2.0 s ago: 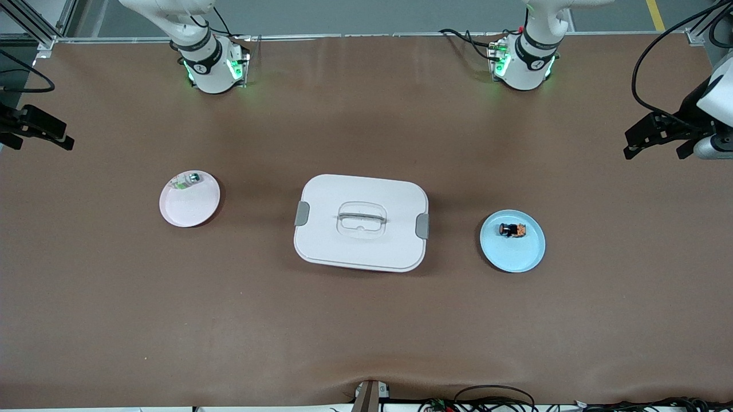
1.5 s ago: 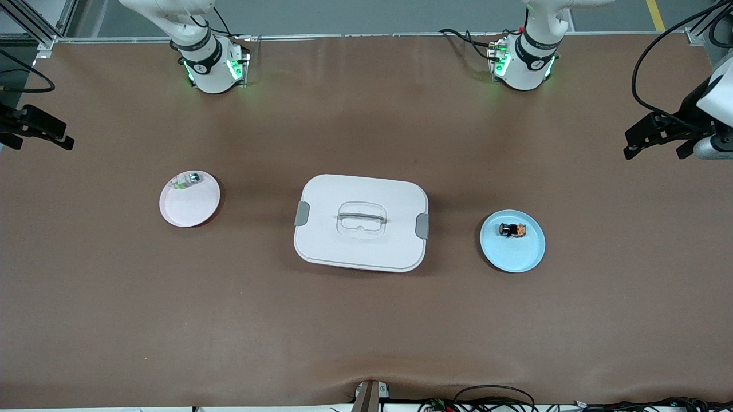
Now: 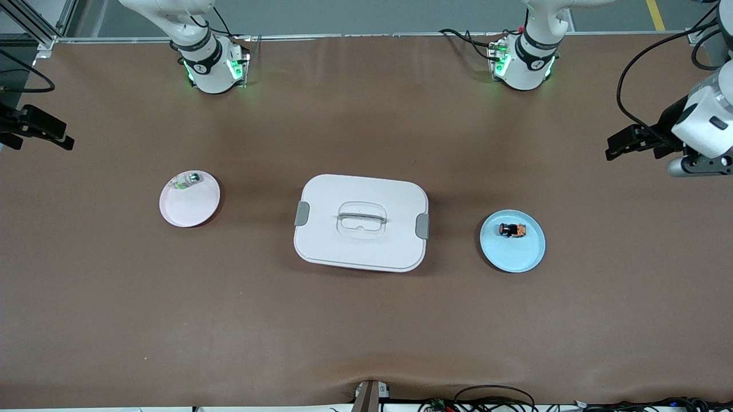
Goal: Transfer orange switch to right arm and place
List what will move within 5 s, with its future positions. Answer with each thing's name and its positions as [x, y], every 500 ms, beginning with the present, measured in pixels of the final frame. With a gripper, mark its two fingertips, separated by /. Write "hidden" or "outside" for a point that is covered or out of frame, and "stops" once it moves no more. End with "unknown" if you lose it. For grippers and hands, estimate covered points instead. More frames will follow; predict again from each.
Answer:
robot's left gripper: [610, 156]/[654, 155] [579, 180]/[619, 179] [545, 198]/[581, 199] [526, 209]/[558, 209] [517, 216]/[548, 218] [512, 223]/[542, 226] [503, 226]/[532, 230] [500, 225]/[528, 229] [496, 228]/[525, 231] stops

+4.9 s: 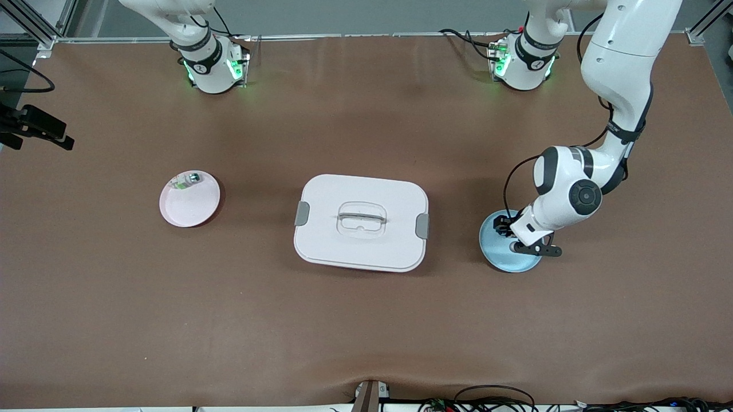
orange and black switch: [510, 230] hidden hidden [519, 199] [492, 187] [435, 163] [386, 144] [359, 134] [332, 124] [327, 120] [325, 118]
robot's left gripper: [499, 229]/[520, 232] [504, 229]/[526, 232] [511, 222]/[534, 218] [507, 217]/[524, 199] [482, 213]/[488, 184] [428, 195]/[427, 163] [369, 165]/[372, 134] [338, 162]/[340, 133] [325, 153]/[327, 125] [319, 146]/[322, 118] [319, 147]/[322, 119]
robot's right gripper: [23, 145]/[70, 145] [13, 145]/[60, 146] [11, 146]/[57, 149] [36, 169]/[77, 173] [35, 181]/[75, 184] [60, 179]/[88, 183] [102, 176]/[120, 175] [172, 154]/[192, 145] [223, 134]/[237, 123] [276, 132]/[295, 116] [297, 140]/[319, 126]

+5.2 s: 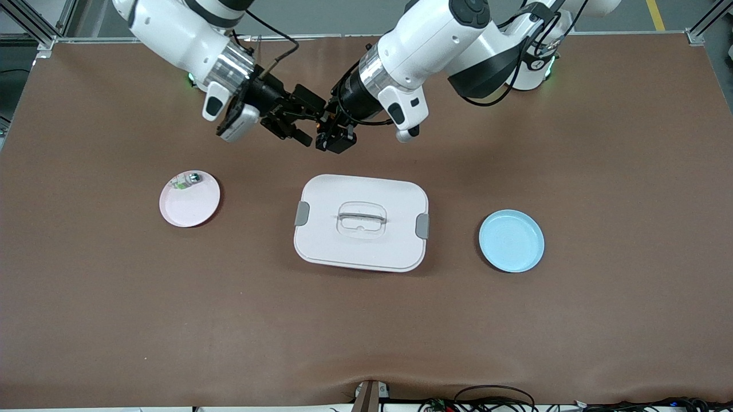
orange and black switch: [325, 118] [325, 118] [325, 119] hidden hidden [334, 153] [305, 165] [248, 181] [219, 186] [197, 187] [181, 190]
robot's left gripper: [320, 147]/[322, 119] [320, 147]/[323, 119] [320, 148]/[323, 119] [322, 148]/[325, 120] [323, 150]/[326, 117] [324, 152]/[327, 114] [351, 162]/[350, 123] [394, 159]/[392, 122] [436, 151]/[439, 119] [492, 144]/[503, 113] [538, 133]/[554, 105]
robot's right gripper: [311, 142]/[335, 129] [316, 142]/[339, 131] [331, 141]/[344, 135] [338, 140]/[347, 136] [342, 140]/[350, 138] [345, 149]/[354, 147] [311, 164]/[322, 160] [240, 187]/[250, 177] [172, 203]/[177, 190] stops

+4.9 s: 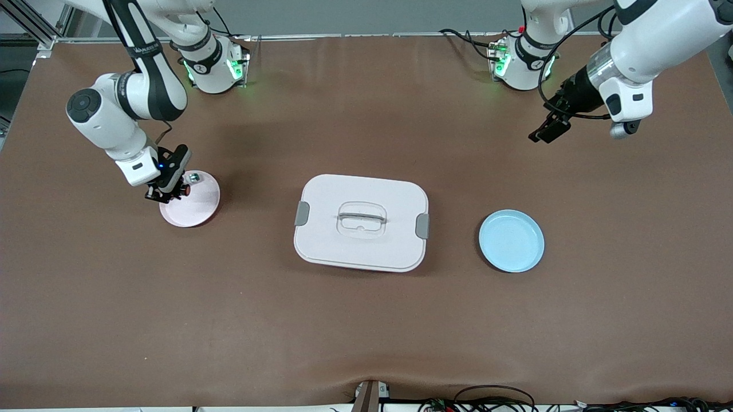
orange and black switch: [181, 189] [182, 192] [194, 194] [199, 196] [203, 200] [203, 200] [203, 201] [201, 201] hidden hidden [199, 200]
robot's left gripper: [532, 138]/[546, 109] [572, 120]/[595, 98] [592, 119]/[628, 111] [618, 123]/[664, 121] [634, 142]/[681, 141] [636, 152]/[682, 152] [633, 151]/[681, 152] [634, 151]/[682, 152] [631, 151]/[680, 152] [623, 153]/[671, 152] [621, 160]/[669, 158]
robot's right gripper: [177, 199]/[183, 189] [178, 202]/[183, 192] [192, 202]/[197, 193] [195, 204]/[200, 195] [200, 209]/[205, 199] [200, 209]/[205, 199] [200, 209]/[205, 199] [196, 218]/[206, 195] [200, 218]/[211, 192] [208, 216]/[223, 190] [197, 202]/[220, 181]

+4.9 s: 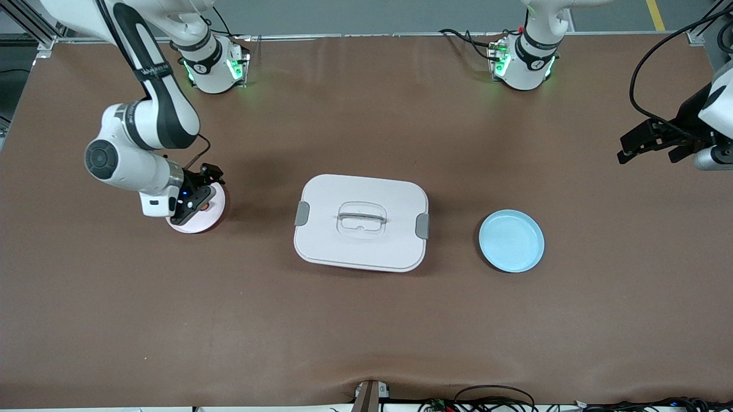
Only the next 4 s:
robot's right gripper: [199, 204]/[221, 182] [154, 193]/[186, 179] [105, 179]/[141, 179] [63, 172]/[106, 178] [47, 167]/[93, 173] [50, 150]/[94, 154] [61, 139]/[106, 142] [73, 137]/[118, 139] [75, 133]/[119, 135]

